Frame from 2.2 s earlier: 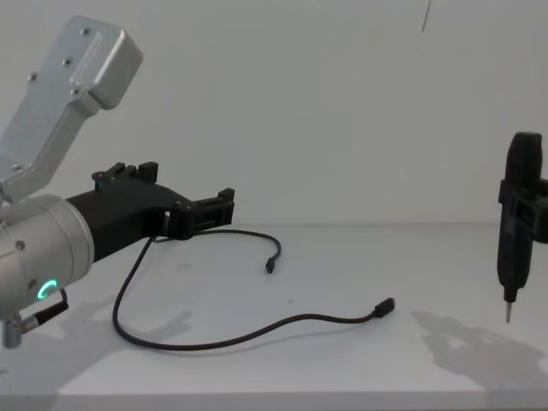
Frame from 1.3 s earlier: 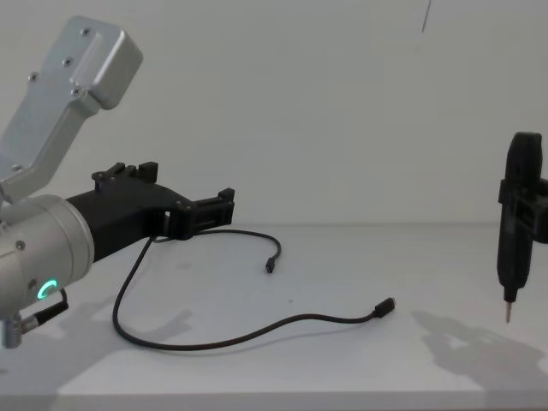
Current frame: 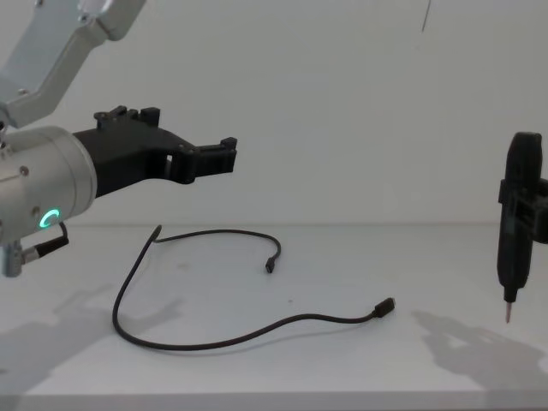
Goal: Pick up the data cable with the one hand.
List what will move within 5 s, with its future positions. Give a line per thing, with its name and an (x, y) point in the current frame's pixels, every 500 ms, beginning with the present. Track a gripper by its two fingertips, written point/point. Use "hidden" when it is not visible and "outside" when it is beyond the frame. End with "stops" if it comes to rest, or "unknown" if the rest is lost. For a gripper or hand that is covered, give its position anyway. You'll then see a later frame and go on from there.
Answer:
black data cable: (226, 299) (226, 299) (226, 299) (226, 299) (226, 299) (226, 299) (226, 299) (226, 299) (226, 299) (222, 296) (210, 292)
robot's left gripper: (165, 111)/(235, 144) (186, 122)/(254, 163) (184, 146)/(252, 187) (199, 184)/(264, 220) (220, 216)/(279, 253) (232, 240)/(283, 286) (251, 261)/(295, 312) (265, 282)/(309, 331) (273, 286)/(319, 326) (284, 293)/(311, 314) (292, 301)/(297, 305)

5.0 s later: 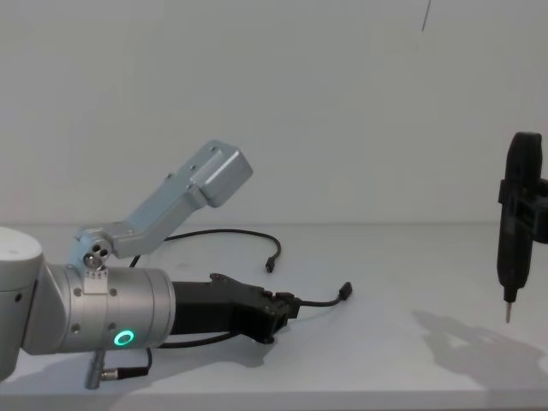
black data cable: (210, 292) (206, 284) (199, 239) (176, 211) (193, 215) (209, 223) (218, 239) (221, 244) stops
black voltage tester pen: (518, 214) (518, 214) (518, 214) (518, 214) (518, 214) (518, 214) (518, 214) (512, 203) (490, 153) (472, 111) (468, 93)
robot's left gripper: (292, 301)/(297, 305) (291, 286)/(294, 288) (277, 203)/(280, 205) (231, 154)/(235, 156) (234, 157)/(238, 160) (270, 181)/(273, 184) (280, 203)/(283, 207) (283, 209)/(286, 213) stops
robot's right gripper: (507, 192)/(528, 189) (507, 192)/(528, 189) (507, 192)/(528, 189) (507, 192)/(528, 189) (507, 192)/(528, 189) (507, 192)/(528, 189) (507, 192)/(528, 189) (502, 181)/(523, 179) (475, 118)/(496, 119) (466, 83)/(486, 86) (463, 63)/(483, 67)

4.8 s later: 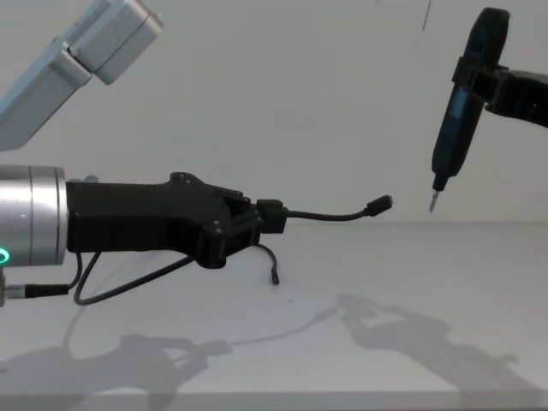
black data cable: (223, 247) (223, 247) (223, 247) (223, 247) (223, 247) (223, 247) (222, 247) (221, 247) (220, 247) (220, 247) (211, 244)
black voltage tester pen: (467, 96) (468, 88) (462, 92) (456, 97) (450, 99) (445, 97) (439, 95) (434, 94) stops
robot's right gripper: (464, 70)/(484, 73) (465, 61)/(484, 65) (464, 67)/(482, 71) (454, 71)/(471, 75) (447, 71)/(464, 76) (442, 70)/(458, 75) (437, 67)/(452, 72) (430, 66)/(445, 72) stops

